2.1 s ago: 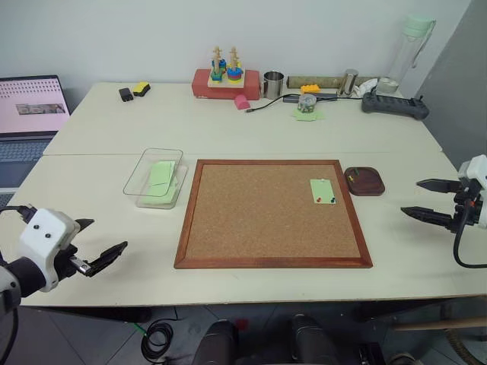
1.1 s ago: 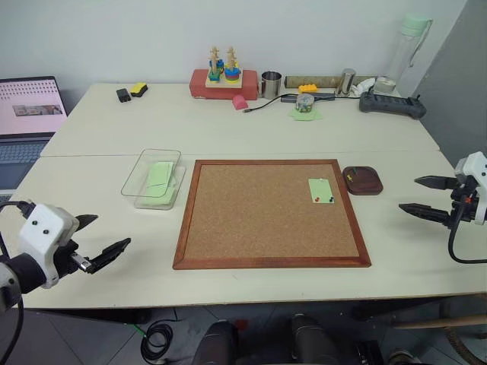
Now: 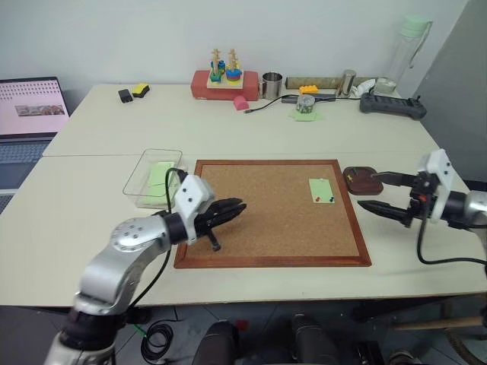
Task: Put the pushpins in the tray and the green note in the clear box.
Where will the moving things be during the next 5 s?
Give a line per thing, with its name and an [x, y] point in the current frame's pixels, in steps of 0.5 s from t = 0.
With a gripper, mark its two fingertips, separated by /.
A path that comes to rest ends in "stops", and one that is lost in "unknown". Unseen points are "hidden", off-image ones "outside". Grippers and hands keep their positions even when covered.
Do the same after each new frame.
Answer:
clear pushpin: [321, 179] [321, 180] [323, 180] [323, 179] [323, 176] [326, 165] [338, 169] [350, 175] [363, 181] hidden hidden
left gripper: [247, 205]/[242, 200] [257, 207]/[254, 205] stops
right gripper: [358, 202]/[370, 176] [325, 189]/[341, 172] [318, 184]/[331, 172] [320, 179]/[324, 176] [321, 176]/[325, 173] [325, 165]/[329, 162] [329, 174]/[335, 168] [333, 185]/[342, 175] [337, 197]/[348, 183] [326, 201]/[337, 189] [331, 197]/[334, 194]

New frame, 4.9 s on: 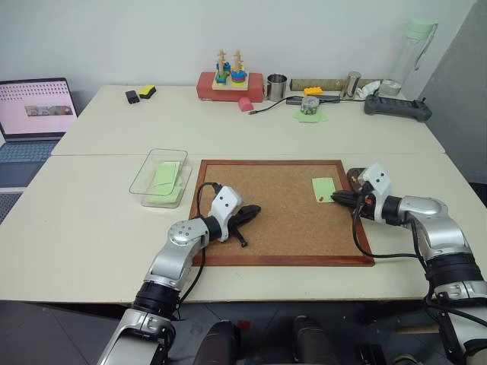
green note: [325, 190] [326, 189] [328, 192] [327, 192] [327, 192] [327, 192] [328, 192] [330, 193] [330, 183] [314, 184] [299, 184]
red pushpin: [321, 198] [323, 198] [322, 198] [321, 198] [321, 198] [321, 198] [321, 198] [321, 198] [322, 187] [308, 193] [295, 199]
blue pushpin: [334, 197] [336, 196] [343, 180] [360, 180] [367, 180] hidden hidden hidden hidden hidden hidden
left gripper: [261, 208]/[258, 206] [262, 208]/[259, 206] [262, 208]/[259, 206] [261, 209]/[258, 207] [261, 209]/[258, 207] [260, 209]/[257, 207] [261, 210]/[258, 208] [261, 210]/[258, 208] [259, 208]/[256, 205] [272, 198]/[270, 196] [285, 188]/[283, 186]
right gripper: [331, 197]/[334, 194] [333, 196]/[336, 194] [341, 181]/[343, 178] [357, 180]/[360, 177] [350, 185]/[359, 175] [327, 194]/[340, 180] [317, 202]/[328, 190] [319, 198]/[322, 195] [320, 187]/[323, 184] [307, 193]/[309, 191] [293, 200]/[295, 197]

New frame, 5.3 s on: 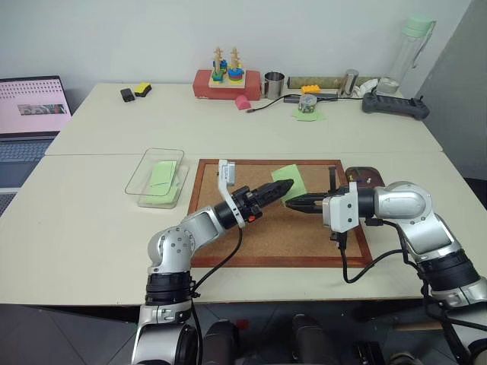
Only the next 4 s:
green note: [290, 185] [286, 189] [283, 191] [277, 187] [275, 188] [266, 183] [216, 163] [158, 154] [161, 173]
red pushpin: [287, 203] [284, 204] [286, 198] [333, 181] [359, 181] hidden hidden hidden hidden
left gripper: [293, 182]/[291, 180] [290, 185]/[287, 182] [286, 188]/[284, 185] [282, 183]/[279, 181] [280, 184]/[277, 182] [270, 180]/[267, 178] [221, 160]/[218, 158] [162, 145]/[153, 142] [164, 152]/[143, 146]
right gripper: [285, 204]/[286, 202] [283, 205]/[283, 202] [285, 200]/[285, 196] [332, 183]/[333, 180] [358, 182]/[361, 179] [347, 176]/[360, 164] [315, 175]/[333, 146] [286, 189]/[292, 149] [288, 199]/[292, 160]

